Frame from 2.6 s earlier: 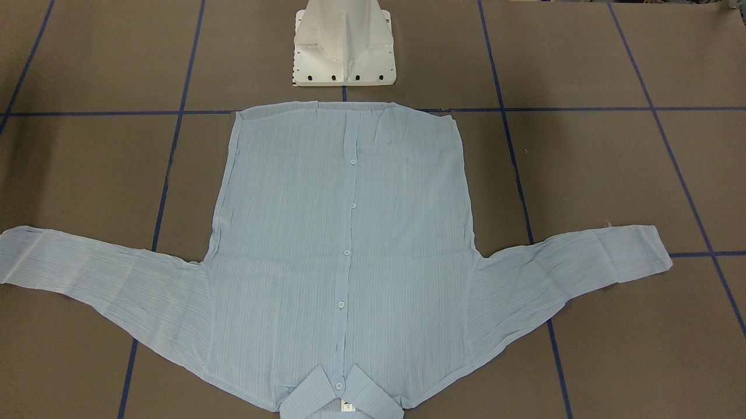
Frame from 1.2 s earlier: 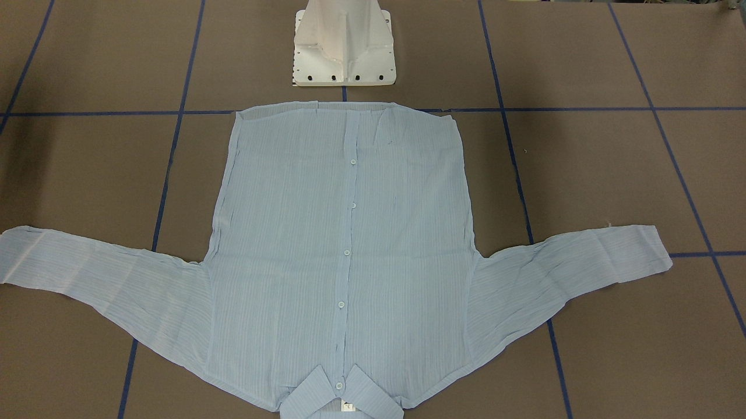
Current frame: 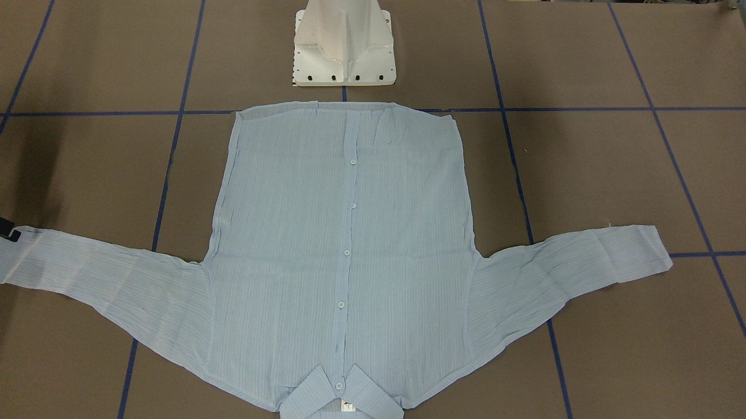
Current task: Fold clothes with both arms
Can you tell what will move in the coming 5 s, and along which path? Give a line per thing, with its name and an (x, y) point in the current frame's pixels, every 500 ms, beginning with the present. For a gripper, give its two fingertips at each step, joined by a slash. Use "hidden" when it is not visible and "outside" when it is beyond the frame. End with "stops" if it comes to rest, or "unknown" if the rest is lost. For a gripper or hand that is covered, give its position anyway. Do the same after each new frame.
light blue button-up shirt: (339, 262) (339, 262) (339, 262) (339, 262) (340, 262) (342, 262) (352, 263) (362, 264) stops
robot's right gripper: (18, 238)/outside (25, 241)/outside (23, 241)/outside (15, 238)/(14, 238) (22, 236)/(21, 236) (48, 248)/(47, 248) (151, 259)/(150, 259) (294, 266)/(293, 266) (357, 261)/(356, 260) (376, 256)/(376, 256) (386, 259)/(385, 259)

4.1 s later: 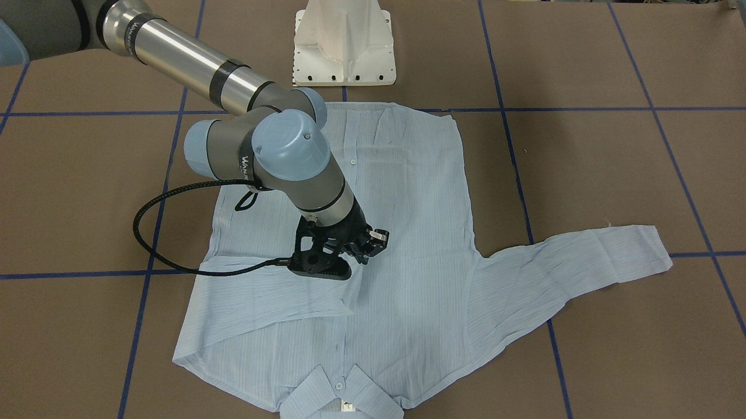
robot's left gripper: outside outside outside outside/(724, 160) (724, 210)/(681, 204) (681, 226)/(647, 223) (673, 229)/(643, 227) (664, 229)/(641, 227) (657, 229)/(639, 228) (636, 227)/(636, 227) (571, 228)/(571, 228)
robot's right gripper: (364, 260)/(363, 260) (379, 257)/(378, 257) (387, 259)/(386, 259) (402, 253)/(388, 251) (394, 260)/(350, 251) (296, 273)/(257, 260) (267, 268)/(230, 255) (264, 268)/(226, 255) (262, 268)/(225, 255) (259, 268)/(222, 254) (236, 266)/(198, 255)

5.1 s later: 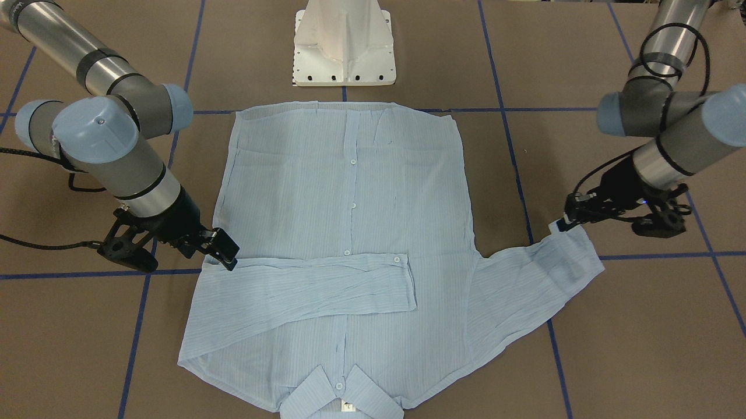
light blue button-up shirt: (359, 262) (350, 259) (341, 257) stops
robot's left gripper: (555, 228)/(554, 228) (422, 224)/(421, 224) (343, 226)/(343, 226) (298, 217)/(297, 217) (283, 196)/(263, 197) (307, 165)/(275, 162) (382, 152)/(352, 146) (394, 155)/(365, 149) stops
robot's right gripper: (231, 266)/(193, 255) (194, 268)/(155, 259) (173, 270)/(133, 260) (165, 272)/(125, 261) (151, 264)/(112, 253) (170, 218)/(134, 210) (245, 147)/(216, 137) (259, 111)/(234, 99) (252, 119)/(229, 106) (246, 126)/(226, 115) (248, 125)/(235, 118)

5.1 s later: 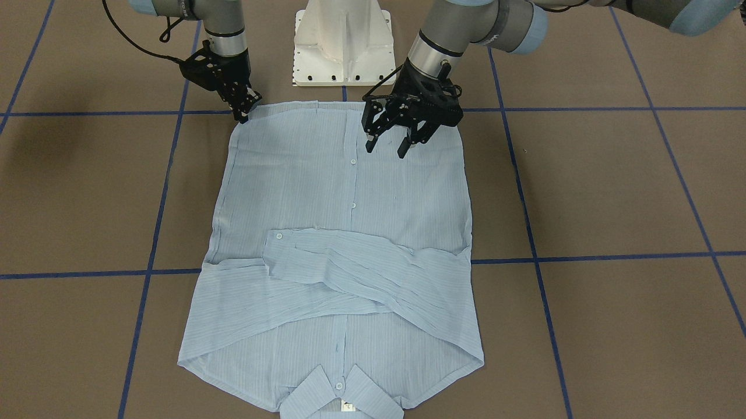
light blue button-up shirt: (338, 256) (337, 255) (336, 255) (334, 254) (332, 254) (332, 254) (332, 254) (330, 244) (327, 231) (326, 231) (326, 252)
robot's left gripper: (398, 157)/(369, 151) (406, 149)/(379, 146) (425, 127)/(400, 129) (442, 124)/(420, 130) (443, 117)/(423, 123) (442, 116)/(427, 121) (433, 117)/(433, 117) (432, 93)/(432, 93) (421, 57)/(420, 57) (421, 81)/(420, 81) (448, 126)/(448, 126)
robot's right gripper: (247, 124)/(237, 119) (240, 119)/(239, 119) (226, 115)/(226, 115) (216, 114)/(215, 113) (215, 112)/(215, 112) (215, 112)/(215, 112) (215, 112)/(215, 112) (217, 97)/(217, 97) (205, 85)/(205, 85) (197, 108)/(197, 108) (173, 155)/(173, 155)

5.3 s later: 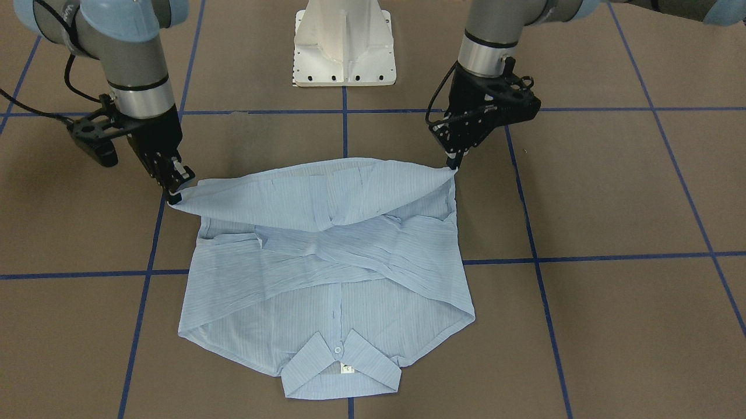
light blue button-up shirt: (328, 271) (329, 277) (330, 283) stops
robot's left gripper: (452, 169)/(452, 169) (449, 242)/(449, 242) (464, 283)/(464, 283) (472, 300)/(472, 300) (471, 313)/(471, 314) (473, 318)/(473, 318) (477, 319)/(477, 319) (484, 319)/(476, 322) (493, 315)/(477, 320) stops
robot's right gripper: (175, 203)/(175, 203) (176, 265)/(176, 265) (173, 306)/(173, 306) (169, 312)/(168, 312) (170, 316)/(170, 316) (172, 319)/(172, 319) (174, 319)/(173, 319) (186, 326)/(171, 311) (199, 275)/(179, 257) (211, 233)/(192, 216) (211, 221)/(192, 205)

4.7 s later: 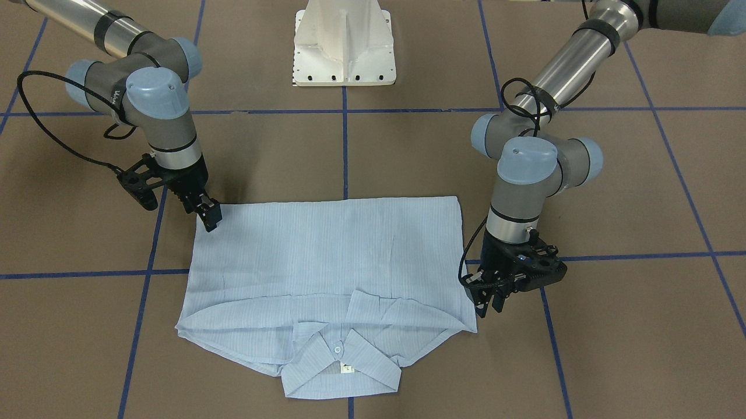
light blue button-up shirt: (330, 286) (330, 286) (330, 286) (325, 279) (305, 246) (283, 195) (266, 157) (266, 157) (266, 157) (266, 157) (280, 176)
robot's left gripper: (495, 311)/(480, 315) (494, 310)/(478, 315) (493, 308)/(478, 313) (493, 307)/(477, 312) (486, 287)/(470, 290) (449, 218)/(435, 219) (401, 142)/(386, 145) (393, 134)/(376, 138) (391, 147)/(374, 151) (393, 155)/(378, 160) (393, 179)/(392, 180)
robot's right gripper: (211, 229)/(193, 213) (211, 219)/(192, 203) (211, 211)/(204, 204) (211, 198)/(211, 198) (206, 130)/(206, 130) (226, 44)/(225, 44) (240, 29)/(222, 19) (244, 101)/(218, 82) (242, 138)/(217, 118) (240, 146)/(215, 125) (239, 146)/(215, 126)

